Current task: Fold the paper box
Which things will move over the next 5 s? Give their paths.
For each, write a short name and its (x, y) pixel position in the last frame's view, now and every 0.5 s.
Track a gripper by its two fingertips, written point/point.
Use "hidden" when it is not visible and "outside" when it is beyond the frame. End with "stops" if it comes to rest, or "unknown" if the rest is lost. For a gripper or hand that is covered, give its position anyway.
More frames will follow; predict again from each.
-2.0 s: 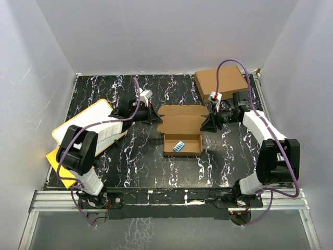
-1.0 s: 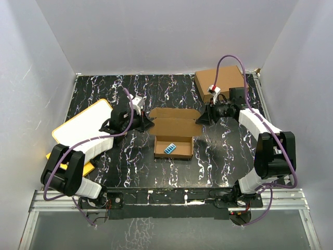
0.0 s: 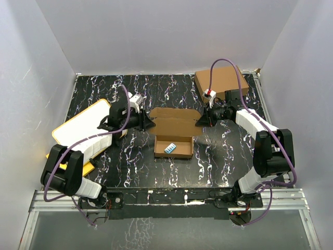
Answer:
brown cardboard box with flaps: (174, 133) (174, 133) (174, 134) (174, 134) (174, 134) (174, 134) (174, 134) (174, 134) (173, 125) (172, 113) (172, 112)
small blue and white block: (170, 148) (170, 149) (170, 149) (170, 149) (170, 149) (170, 149) (170, 150) (170, 150) (171, 141) (172, 128) (166, 126)
robot's left gripper: (152, 123)/(155, 124) (154, 120)/(156, 121) (143, 116)/(147, 116) (149, 121)/(152, 121) (151, 121)/(154, 121) (149, 122)/(153, 123) (149, 123)/(153, 124) (153, 124)/(154, 124) (152, 121)/(153, 121) (153, 107)/(154, 107) (153, 106)/(154, 106)
robot's right gripper: (195, 124)/(196, 124) (195, 125)/(196, 125) (195, 125)/(196, 125) (195, 125)/(195, 125) (195, 126)/(195, 125) (195, 126)/(195, 125) (195, 126)/(195, 125) (195, 126)/(195, 125) (193, 120)/(193, 120) (190, 102)/(190, 101) (188, 103)/(188, 102)

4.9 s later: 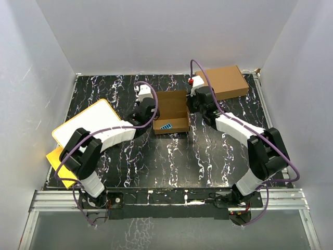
brown cardboard box with flaps: (171, 113) (173, 113) (172, 115) (171, 113) (170, 114) (171, 118) (170, 122) stops
robot's left gripper: (153, 106)/(153, 106) (156, 108)/(157, 108) (155, 110)/(155, 110) (154, 109)/(155, 108) (153, 110)/(154, 110) (153, 115)/(154, 115) (154, 117)/(154, 117) (154, 118)/(154, 118) (153, 119)/(154, 119) stops
robot's right gripper: (187, 103)/(188, 103) (190, 106)/(191, 106) (188, 106)/(189, 105) (187, 102)/(188, 102) (187, 107)/(188, 107) (187, 111)/(188, 111) (186, 115)/(189, 114) (184, 121)/(195, 116) (190, 126)/(196, 113) (175, 125)/(177, 111) (177, 118)/(177, 116)

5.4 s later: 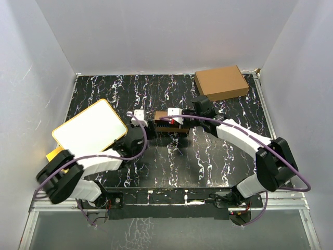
robot's left gripper: (147, 123)/(156, 123) (144, 128)/(157, 132) (143, 120)/(154, 120) (149, 120)/(157, 117) (152, 122)/(160, 119) (152, 121)/(161, 118) (151, 119)/(160, 115) (155, 121)/(162, 117) stops
robot's right gripper: (178, 121)/(178, 120) (178, 128)/(178, 126) (178, 126)/(178, 124) (178, 128)/(179, 124) (183, 133)/(185, 122) (207, 111)/(209, 110) (201, 119)/(201, 119) (191, 123)/(191, 123) (189, 122)/(189, 122) (192, 124)/(193, 124) (197, 121)/(198, 121)

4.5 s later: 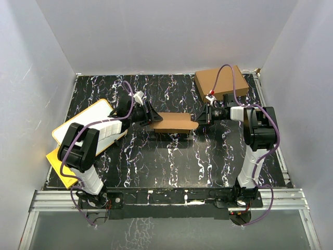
robot's left gripper: (156, 122)/(162, 119) (155, 122)/(162, 119) (154, 122)/(162, 120) (152, 122)/(161, 119) (147, 120)/(157, 119) (139, 121)/(152, 121) (142, 124)/(153, 123) (144, 128)/(155, 124) (149, 125)/(159, 119) (156, 123)/(165, 116) (162, 122)/(167, 117)
robot's right gripper: (193, 124)/(193, 124) (199, 119)/(200, 119) (180, 112)/(181, 111) (177, 124)/(178, 123) (177, 125)/(178, 124) (191, 120)/(194, 118) (188, 122)/(192, 123) (189, 124)/(190, 125) (192, 124)/(193, 125) stops

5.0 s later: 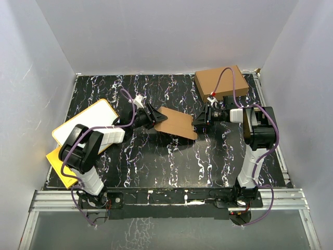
brown cardboard box with flaps: (175, 123) (173, 122) (169, 118) (165, 117) (164, 116) (164, 115) (163, 114) (162, 113) (165, 117) (172, 128) (173, 131)
robot's left gripper: (162, 121)/(167, 117) (159, 121)/(164, 117) (155, 120)/(159, 112) (153, 120)/(156, 111) (152, 120)/(155, 110) (153, 119)/(155, 109) (153, 119)/(155, 110) (150, 120)/(155, 103) (136, 109)/(144, 96) (140, 122)/(150, 116) (149, 132)/(159, 125)
robot's right gripper: (192, 123)/(194, 125) (196, 117)/(200, 118) (179, 125)/(183, 109) (169, 133)/(170, 114) (165, 129)/(168, 112) (166, 127)/(169, 109) (166, 121)/(167, 112) (165, 122)/(167, 113) (173, 115)/(176, 109) (173, 129)/(175, 130) (171, 133)/(175, 136)

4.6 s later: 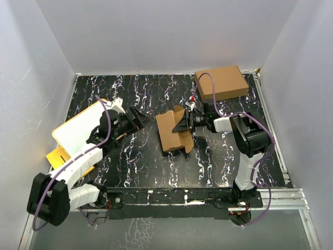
brown cardboard box with flaps: (174, 130) (173, 132) (172, 133) (172, 134) (168, 136) (165, 137) stops
robot's left gripper: (142, 125)/(152, 119) (153, 131)/(164, 125) (152, 133)/(165, 128) (150, 129)/(163, 126) (150, 131)/(163, 127) (142, 130)/(156, 129) (142, 132)/(157, 131) (144, 138)/(158, 136) stops
robot's right gripper: (172, 130)/(175, 133) (171, 133)/(175, 137) (175, 130)/(182, 132) (190, 127)/(193, 126) (176, 142)/(177, 141) (174, 141)/(175, 138) (186, 166)/(180, 150) (178, 162)/(173, 151) (176, 157)/(174, 151) (175, 155)/(175, 153) (174, 151)/(174, 150)

